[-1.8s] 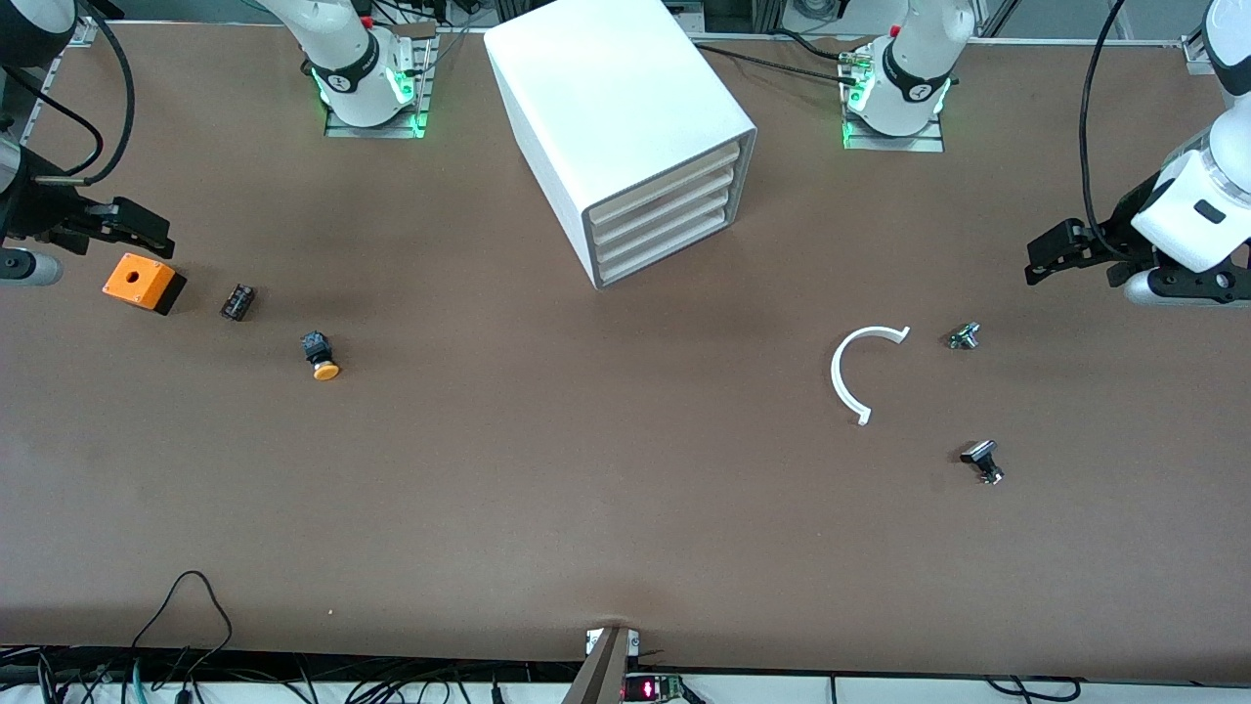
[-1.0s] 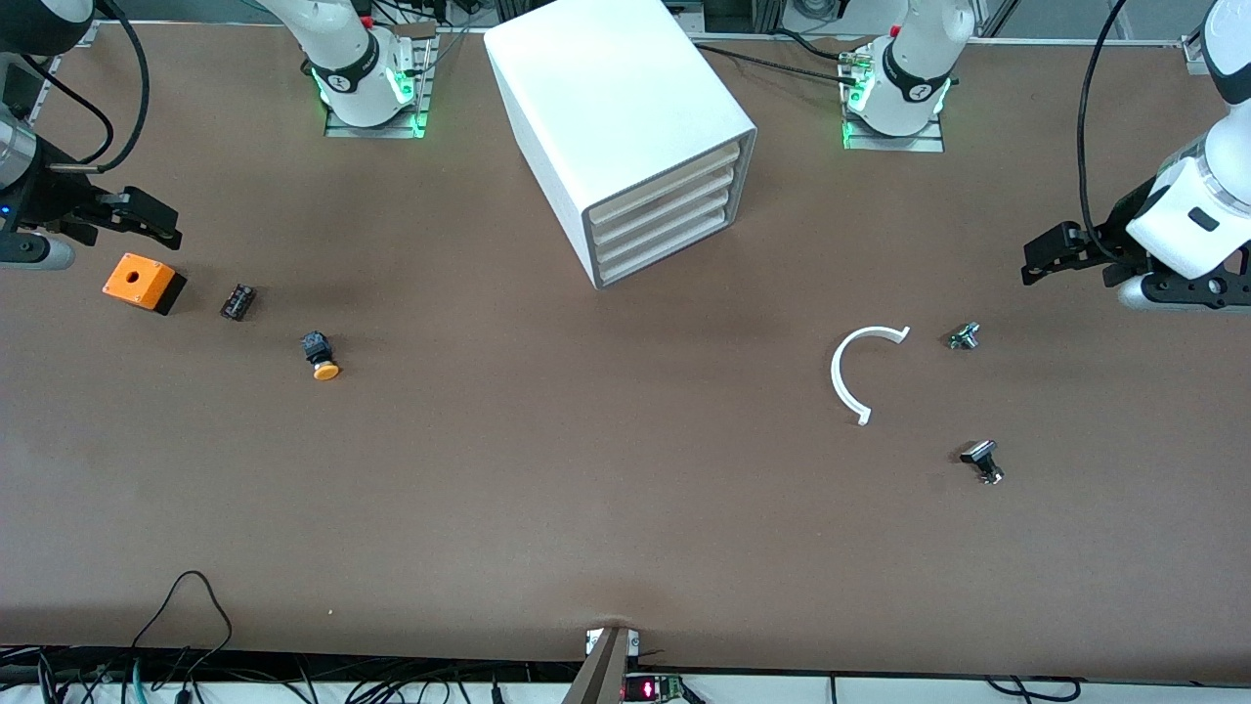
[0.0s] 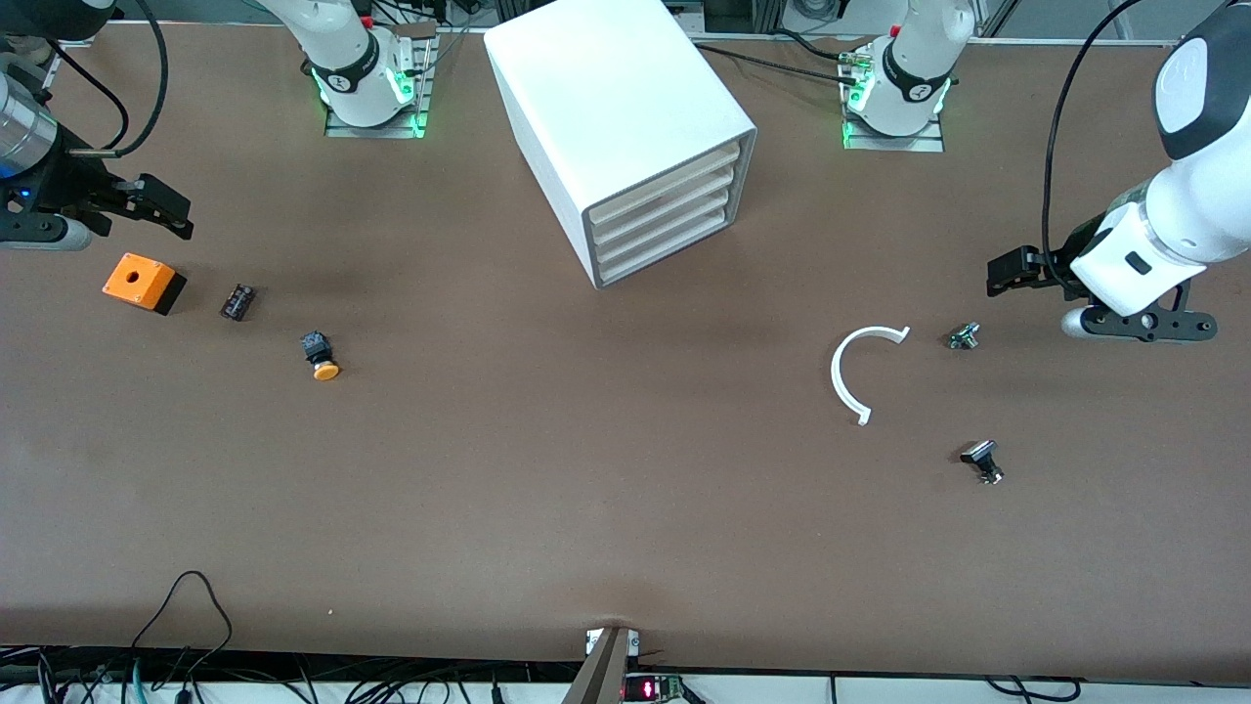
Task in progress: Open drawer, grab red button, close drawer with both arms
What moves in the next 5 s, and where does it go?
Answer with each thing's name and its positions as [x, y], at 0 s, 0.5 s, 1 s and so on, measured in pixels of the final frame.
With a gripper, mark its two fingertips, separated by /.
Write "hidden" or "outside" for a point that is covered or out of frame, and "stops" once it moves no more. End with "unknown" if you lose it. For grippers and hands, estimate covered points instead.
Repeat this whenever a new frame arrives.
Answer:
white drawer: [618, 121] [618, 121] [618, 121] [618, 121] [618, 121] [618, 121] [620, 125] [637, 154] [675, 218] [686, 239] [686, 239]
red push button: hidden hidden hidden hidden hidden hidden hidden [655, 221] [698, 281] [708, 305] [708, 305]
robot's left gripper: [992, 289]/[1063, 294] [921, 268]/[983, 277] [863, 248]/[913, 264] [810, 223]/[849, 244] [736, 211]/[768, 235] [695, 185]/[718, 205] [688, 178]/[698, 187] [703, 203]/[708, 208] [750, 265]/[754, 268] [778, 308]/[802, 325] [893, 318]/[944, 355]
robot's right gripper: [110, 230]/[185, 233] [111, 230]/[186, 233] [116, 232]/[190, 235] [125, 245]/[198, 248] [190, 290]/[260, 286] [229, 300]/[303, 286] [265, 299]/[336, 274] [278, 305]/[344, 272] [277, 306]/[343, 273] [310, 318]/[367, 271] [417, 309]/[442, 246]

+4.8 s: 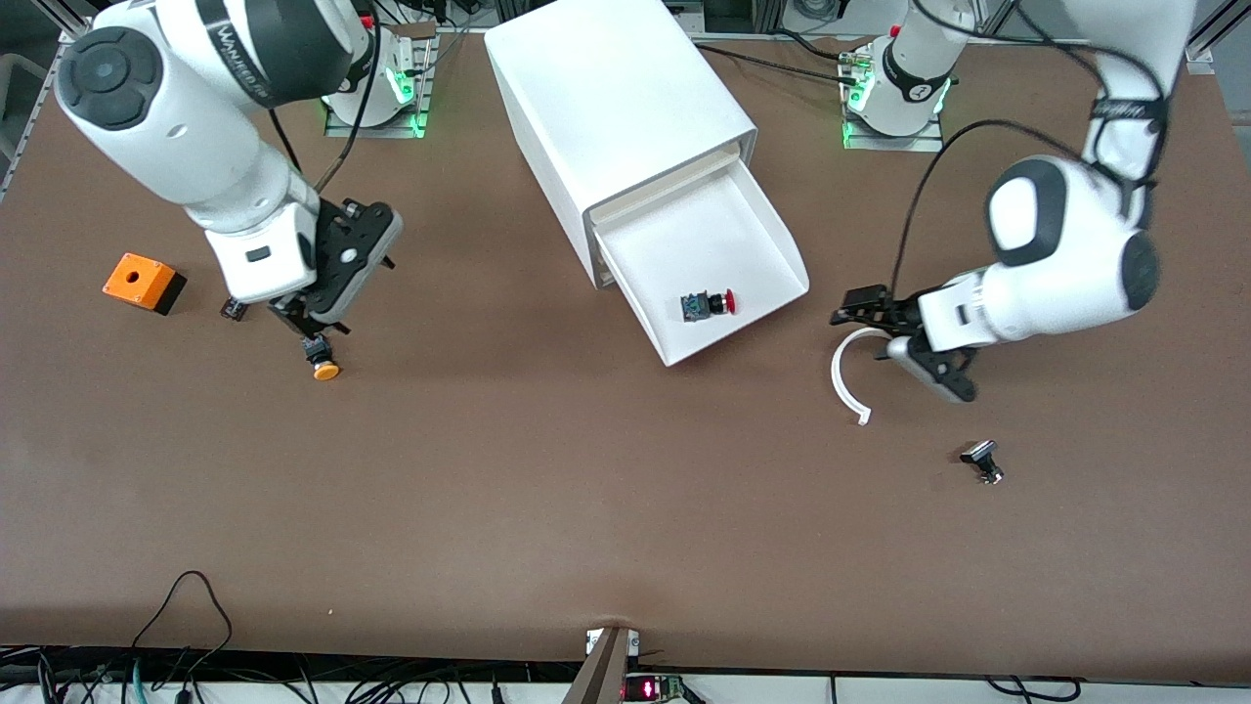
red push button: [708, 305] [708, 305] [708, 305] [708, 305] [708, 305] [708, 305] [708, 305] [708, 303] [708, 290] [703, 273] [618, 314]
robot's left gripper: [833, 320]/[874, 353] [982, 277]/[1047, 314] [1041, 231]/[1119, 239] [1036, 243]/[1113, 246] stops
robot's right gripper: [344, 328]/[385, 268] [521, 292]/[531, 229] [633, 313]/[620, 255] [659, 309]/[640, 255] [684, 332]/[665, 283] [696, 327]/[677, 279] [699, 323]/[681, 277] [698, 321]/[682, 281] [701, 309]/[691, 287] [698, 287]/[690, 265] [597, 336]/[596, 309]

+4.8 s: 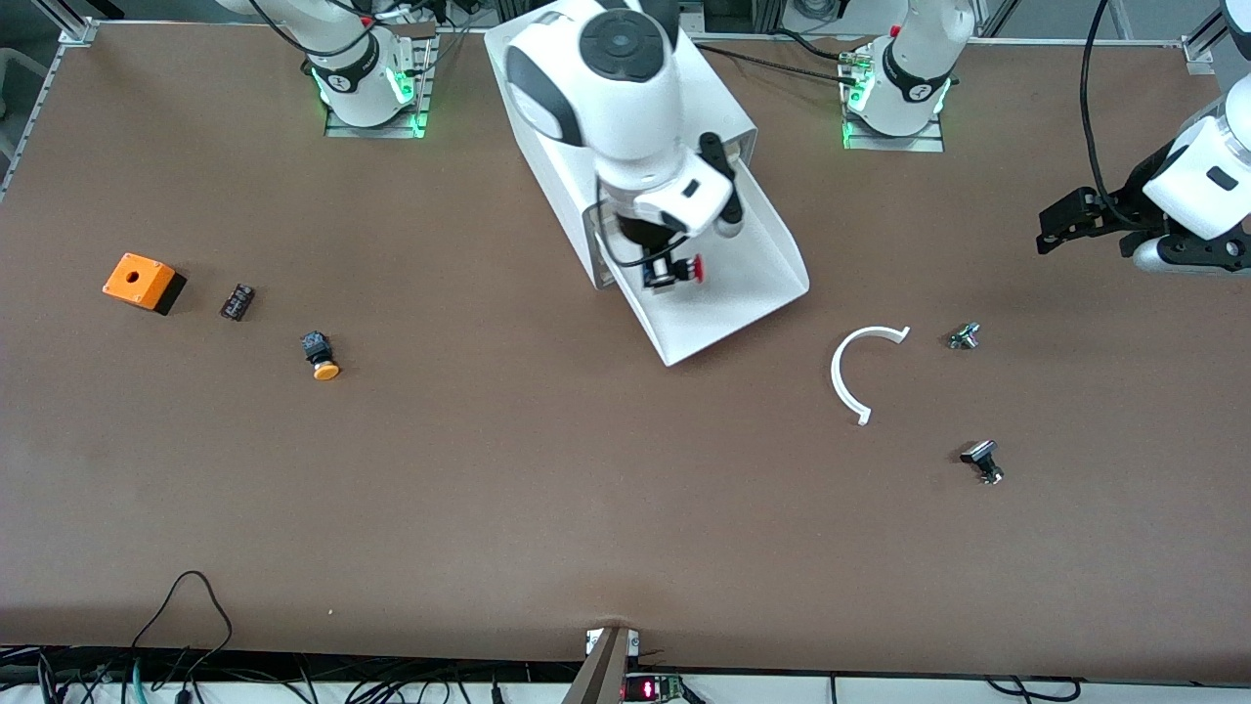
white drawer: [686, 239] [686, 239] [686, 239] [686, 239] [686, 239] [686, 239] [686, 239] [686, 239] [683, 235] [679, 231] [651, 183]
red push button: [674, 270] [536, 378] [490, 397] [466, 399] [434, 400] [419, 396] [412, 390] [405, 384] stops
robot's left gripper: [1042, 247]/[1118, 250] [1042, 247]/[1119, 250] [1043, 246]/[1119, 249] [1037, 260]/[1112, 263] [1003, 280]/[1073, 284] [988, 281]/[1056, 284] [888, 323]/[949, 313] [791, 348]/[843, 331] [754, 354]/[803, 339] [735, 337]/[779, 320] [696, 284]/[743, 270]
robot's right gripper: [656, 294]/[651, 269] [514, 391]/[521, 362] [460, 409]/[472, 383] [455, 404]/[475, 386] [424, 400]/[446, 386] [411, 392]/[433, 379] [418, 399]/[439, 386] [388, 378]/[409, 367] [384, 372]/[408, 360] [361, 385]/[411, 362] [336, 357]/[396, 341]

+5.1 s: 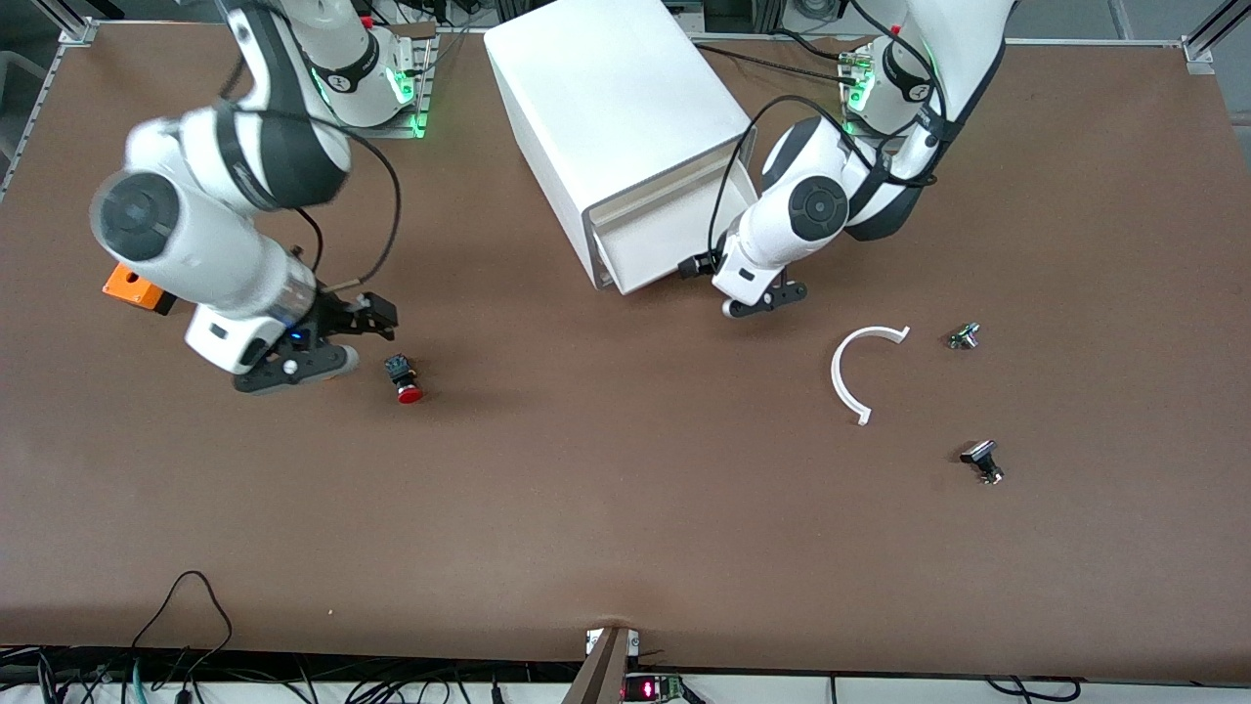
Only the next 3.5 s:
white drawer: [645, 172] [622, 129] stops
robot's left gripper: [689, 272]/[736, 259] [667, 228]/[715, 217] [667, 235]/[714, 223] [781, 326]/[827, 313] [939, 306]/[992, 288] [1008, 267]/[1080, 254] [1029, 266]/[1103, 262] [1022, 266]/[1097, 262]
robot's right gripper: [322, 350]/[385, 334] [206, 341]/[277, 331] [113, 298]/[186, 298] [111, 289]/[184, 290] [89, 284]/[164, 288] [85, 276]/[161, 280] [98, 266]/[171, 268] [97, 265]/[170, 267]

